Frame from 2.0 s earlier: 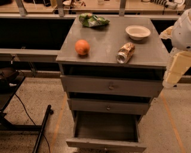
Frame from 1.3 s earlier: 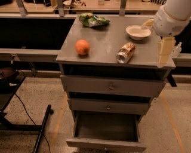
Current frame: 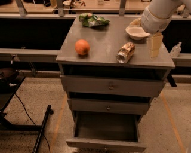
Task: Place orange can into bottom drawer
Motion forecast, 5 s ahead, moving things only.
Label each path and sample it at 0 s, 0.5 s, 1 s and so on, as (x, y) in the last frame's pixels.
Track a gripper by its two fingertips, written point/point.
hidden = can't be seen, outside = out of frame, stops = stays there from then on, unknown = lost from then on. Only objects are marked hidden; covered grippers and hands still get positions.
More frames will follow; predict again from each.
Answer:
orange soda can: (126, 53) (126, 53) (125, 53) (124, 53) (126, 53) (130, 54) (133, 55) (133, 57) (123, 69) (122, 79) (120, 94)
robot gripper with yellow fingers: (128, 27)/(153, 59) (118, 36)/(146, 59) (112, 45)/(142, 59) (114, 52)/(133, 60) (117, 54)/(133, 61) (119, 55)/(137, 62) (122, 56)/(140, 64) (122, 58)/(141, 66) (110, 69)/(129, 79) (110, 79)/(128, 88) (109, 93)/(125, 103)

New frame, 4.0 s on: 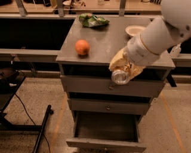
orange soda can: (123, 69) (122, 79) (120, 94) (119, 107) (119, 111) (122, 112) (124, 114) (125, 118) (124, 126) (124, 131) (123, 132)
robot gripper with yellow fingers: (110, 69)/(129, 79) (110, 79)/(128, 88) (109, 93)/(125, 103) (110, 106)/(124, 114) (111, 110)/(124, 118) (115, 111)/(126, 119) (117, 113)/(128, 120) (118, 118)/(128, 124) (118, 125)/(127, 131) (118, 130)/(127, 137) (117, 130)/(126, 137)

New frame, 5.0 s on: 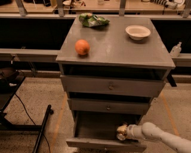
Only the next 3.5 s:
orange soda can: (123, 132) (121, 131) (121, 131) (120, 130) (120, 130) (117, 130) (110, 132) (106, 130)
robot gripper with yellow fingers: (117, 130)/(126, 137) (116, 129)/(124, 136) (115, 129)/(123, 136) (115, 128)/(123, 136) (114, 128)/(122, 135) (114, 127)/(122, 135) (113, 126)/(120, 134) (116, 126)/(123, 134)

